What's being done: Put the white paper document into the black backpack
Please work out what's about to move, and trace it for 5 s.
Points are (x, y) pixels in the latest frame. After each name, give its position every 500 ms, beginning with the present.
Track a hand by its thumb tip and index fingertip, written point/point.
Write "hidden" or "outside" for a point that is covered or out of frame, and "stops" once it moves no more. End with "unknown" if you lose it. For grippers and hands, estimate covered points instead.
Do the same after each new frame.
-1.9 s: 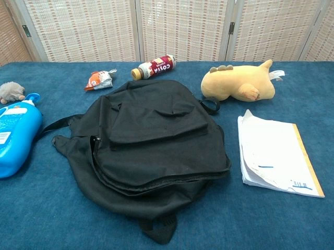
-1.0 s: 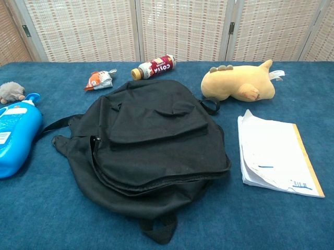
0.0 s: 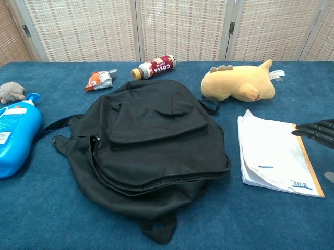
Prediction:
white paper document: (277, 155) (277, 155) (276, 155) (275, 155) (272, 153) (260, 142) (253, 137) (255, 138) (258, 140) (262, 140) (272, 130)
right hand: (325, 174)/(292, 133) (320, 175)/(287, 136) (316, 175)/(283, 138) (314, 175)/(281, 139) (309, 169)/(276, 134) (294, 154)/(261, 117) (275, 151)/(242, 111) (273, 151)/(250, 126) (280, 154)/(267, 139) (289, 153)/(287, 142) (304, 143)/(310, 135)

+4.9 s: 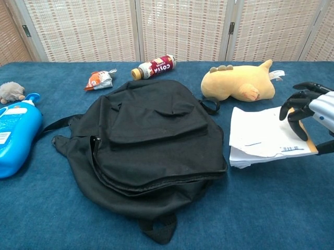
white paper document: (269, 135) (283, 111) (286, 68) (286, 54) (288, 55) (289, 57) (286, 53) (262, 81) (222, 151) (173, 155) (150, 147)
black backpack: (146, 151) (146, 151) (146, 151) (146, 151) (146, 151) (146, 151) (146, 150) (145, 141) (145, 129) (145, 128) (144, 127)
left hand: outside outside (25, 142)/(72, 90) (76, 160)/(120, 117) (107, 173)/(142, 140) (127, 176)/(150, 154) (136, 140)/(141, 134) (132, 90)/(136, 82) (129, 60)/(133, 54) (127, 59)/(130, 53) (123, 57)/(126, 51)
right hand: (301, 147)/(306, 140) (319, 124)/(325, 117) (331, 80)/(333, 72) (333, 63)/(333, 55) (333, 62)/(333, 55) (333, 63)/(333, 56) (333, 60)/(333, 52) (323, 85)/(325, 75) (283, 149)/(288, 140) (219, 155)/(223, 147) (185, 151)/(188, 144)

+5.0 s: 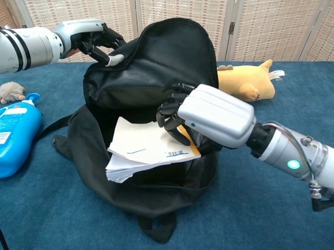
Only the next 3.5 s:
white paper document: (150, 147) (140, 137) (144, 135) (147, 134) (150, 137) hidden hidden hidden
black backpack: (144, 127) (143, 126) (143, 127) (142, 127) (142, 131) (144, 146) (144, 149) (144, 149)
left hand: (123, 57)/(126, 51) (122, 56)/(125, 50) (120, 58)/(124, 52) (120, 59)/(123, 54) (120, 65)/(123, 59) (116, 74)/(126, 57) (69, 78)/(80, 53) (34, 80)/(45, 51)
right hand: (185, 151)/(188, 144) (170, 145)/(172, 140) (171, 143)/(166, 134) (176, 142)/(147, 115) (204, 140)/(158, 93) (288, 142)/(241, 83) (323, 122)/(301, 60) (333, 107)/(332, 44)

